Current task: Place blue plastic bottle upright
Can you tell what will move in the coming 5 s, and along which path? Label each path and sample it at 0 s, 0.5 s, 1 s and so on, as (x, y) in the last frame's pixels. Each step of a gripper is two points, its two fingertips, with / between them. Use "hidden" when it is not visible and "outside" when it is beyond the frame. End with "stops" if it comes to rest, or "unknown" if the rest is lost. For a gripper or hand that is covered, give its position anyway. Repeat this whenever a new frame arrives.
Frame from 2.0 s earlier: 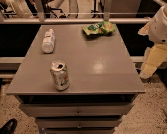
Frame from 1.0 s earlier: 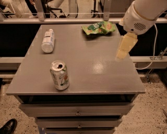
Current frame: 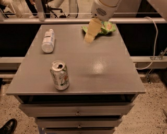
clear plastic water bottle: (49, 41) (49, 41) (49, 41) (49, 41) (49, 41) (49, 41) (49, 41) (49, 41) (51, 40) (59, 29) (72, 16)
robot gripper with yellow fingers: (86, 44)/(94, 14) (85, 43)/(94, 13) (71, 38)/(87, 15) (53, 33)/(78, 20) (39, 33)/(68, 25) (31, 36)/(62, 30) (31, 39)/(62, 35) (39, 39)/(59, 37) (45, 39)/(57, 37) (52, 27)/(65, 25) (63, 13)/(78, 11)

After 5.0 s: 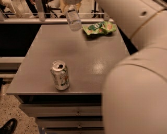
clear plastic water bottle: (72, 16) (71, 21) (64, 35) (65, 31) (64, 32) (68, 32) (75, 31) (76, 32) (77, 33) (84, 36) (90, 40)
robot gripper with yellow fingers: (63, 13)/(78, 11) (62, 19)/(73, 13) (55, 36)/(61, 26) (56, 31)/(62, 22) (56, 33)/(61, 24) (60, 33)/(65, 25) (68, 34)/(73, 26) (70, 35)/(74, 27) (71, 36)/(76, 28) (79, 40)/(83, 31) (87, 43)/(91, 35)

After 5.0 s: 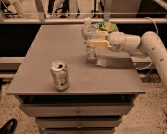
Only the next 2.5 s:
clear plastic water bottle: (90, 40) (93, 43) (97, 45) (99, 46) stops
robot gripper with yellow fingers: (87, 43)/(91, 35) (90, 46)/(94, 37) (94, 49)/(98, 40) (100, 58)/(103, 36) (109, 61)/(110, 30) (115, 60)/(115, 27)

